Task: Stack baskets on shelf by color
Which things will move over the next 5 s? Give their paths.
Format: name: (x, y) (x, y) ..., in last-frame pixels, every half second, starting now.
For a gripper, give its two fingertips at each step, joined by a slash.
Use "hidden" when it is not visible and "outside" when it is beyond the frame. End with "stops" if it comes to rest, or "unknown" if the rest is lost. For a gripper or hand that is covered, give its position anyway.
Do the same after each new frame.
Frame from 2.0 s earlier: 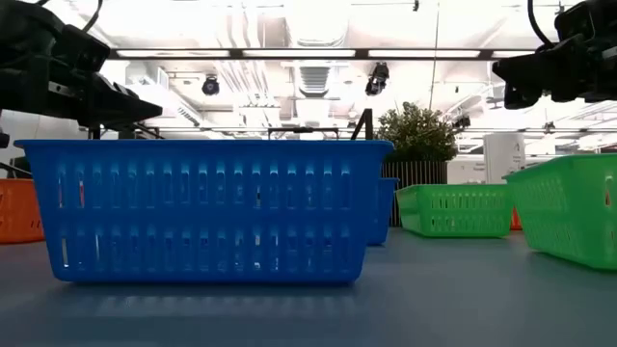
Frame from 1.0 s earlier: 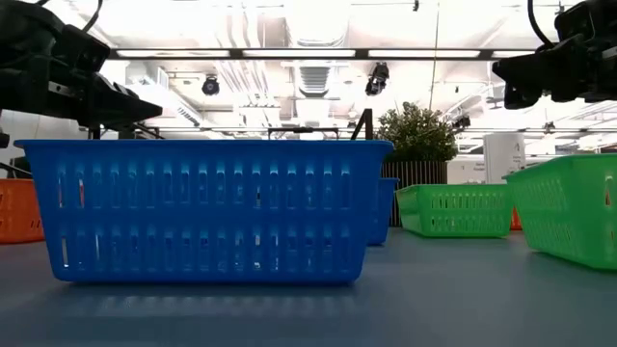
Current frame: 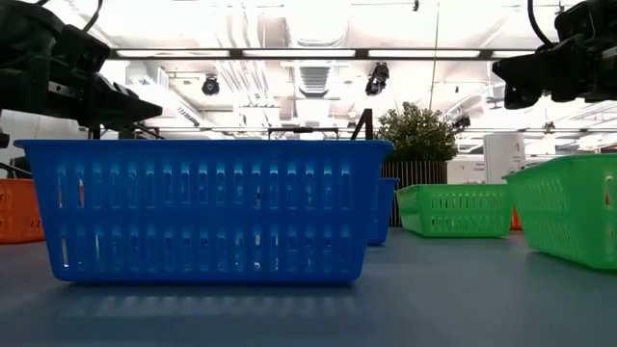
robot's left gripper: (158, 121)/(158, 121) (158, 121)/(158, 121) (158, 121)/(158, 121) (158, 121)/(158, 121) (158, 121)/(158, 121) (165, 85)/(165, 85) (164, 47)/(164, 47) (168, 55)/(168, 55) (165, 36)/(165, 36) (160, 21)/(160, 21) (161, 23)/(161, 23)
robot's right gripper: (492, 84)/(489, 85) (492, 84)/(489, 85) (492, 84)/(489, 85) (492, 84)/(489, 85) (492, 84)/(489, 85) (492, 81)/(489, 83) (485, 52)/(483, 55) (470, 25)/(468, 27) outside/(457, 0) outside outside

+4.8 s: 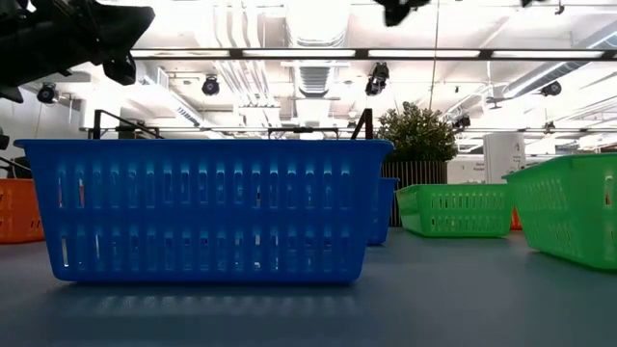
blue plastic basket: hidden hidden hidden hidden hidden hidden hidden hidden hidden (166, 154) (194, 93)
robot's right gripper: outside (265, 11)/(264, 13) (239, 34)/(239, 36) (241, 30)/(239, 37) (230, 15)/(230, 26) (178, 49)/(185, 59) (155, 130)/(164, 133) (130, 178)/(149, 180) (124, 199)/(135, 199) (143, 165)/(143, 165) (186, 59)/(186, 59)

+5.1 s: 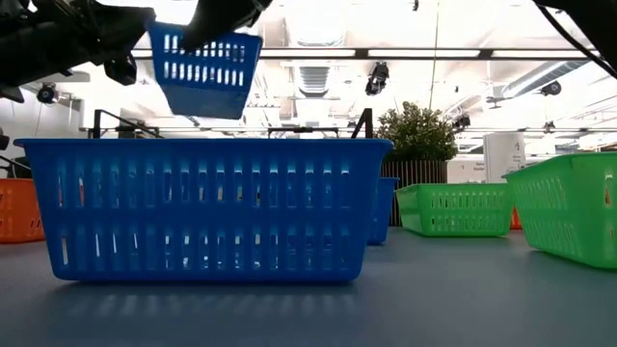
blue plastic basket: (204, 71) (216, 101) hidden hidden hidden hidden hidden hidden hidden hidden hidden
robot's left gripper: (162, 23)/(162, 23) (162, 23)/(162, 23) (162, 23)/(162, 23) (162, 23)/(162, 23) (163, 26)/(163, 26) outside outside outside (256, 126)/(256, 126) (217, 183)/(217, 183) (190, 184)/(190, 184)
robot's right gripper: (195, 49)/(195, 49) (200, 111)/(200, 111) (211, 169)/(211, 169) (211, 172)/(215, 169) (236, 110)/(239, 110) (265, 18)/(265, 18) (321, 5)/(321, 5) (389, 25)/(389, 25) (416, 6)/(416, 6) stops

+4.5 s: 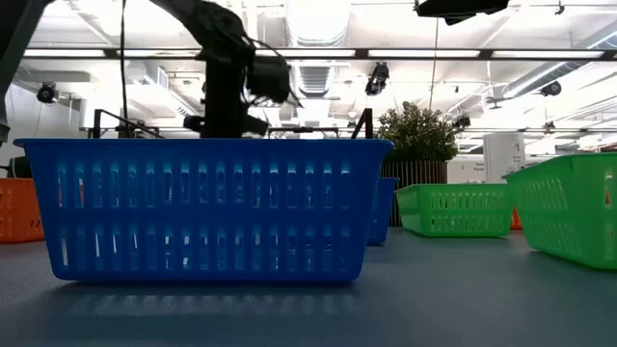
robot's left gripper: (217, 183)/(217, 183) (190, 184)/(190, 184) (152, 169)/(152, 169) (212, 153)/(212, 153) (228, 168)/(228, 168) (206, 171)/(206, 171) (254, 132)/(254, 132) (241, 96)/(241, 96) (265, 88)/(265, 88) (58, 133)/(61, 133) (32, 169)/(46, 175)
robot's right gripper: (417, 8)/(417, 8) (417, 8)/(417, 8) (417, 8)/(417, 8) (417, 8)/(417, 8) (417, 9)/(417, 9) (417, 10)/(417, 10) (416, 17)/(416, 17) (414, 6)/(412, 8) outside outside outside

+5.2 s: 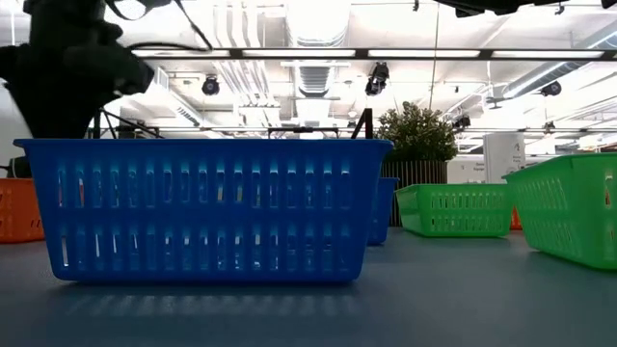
orange plastic basket: (46, 210) (46, 210) (46, 202) (179, 89) (240, 116) (252, 154) (248, 167) (243, 183) stops
robot's left gripper: (53, 157)/(70, 158) (52, 197)/(70, 202) (55, 205)/(56, 205) (159, 53)/(159, 53) (244, 108)/(244, 108) (238, 157)/(238, 157) (236, 162)/(236, 162) (228, 171)/(228, 171) (232, 169)/(230, 170) (275, 128)/(274, 128) (359, 24)/(359, 21)

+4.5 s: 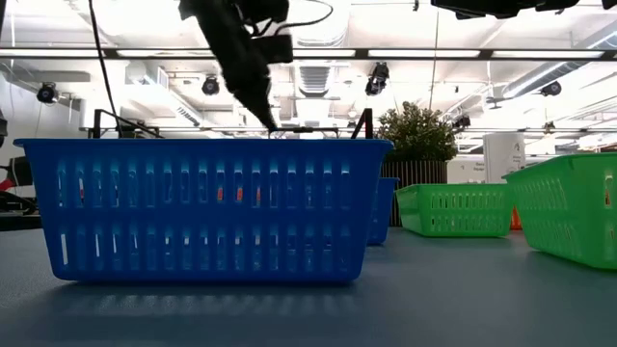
green plastic basket: (455, 210) (455, 210) (455, 210) (455, 210) (455, 210) (456, 210) (462, 138) (406, 52) (353, 60) (305, 93) (312, 149)
robot's left gripper: (275, 128)/(274, 128) (359, 24)/(359, 21) outside outside outside outside outside outside outside stops
robot's right gripper: outside outside outside (461, 109)/(450, 114) (479, 187)/(466, 184) (478, 222)/(475, 220) (492, 143)/(492, 143) outside outside (300, 91)/(300, 91) (313, 151)/(313, 151)

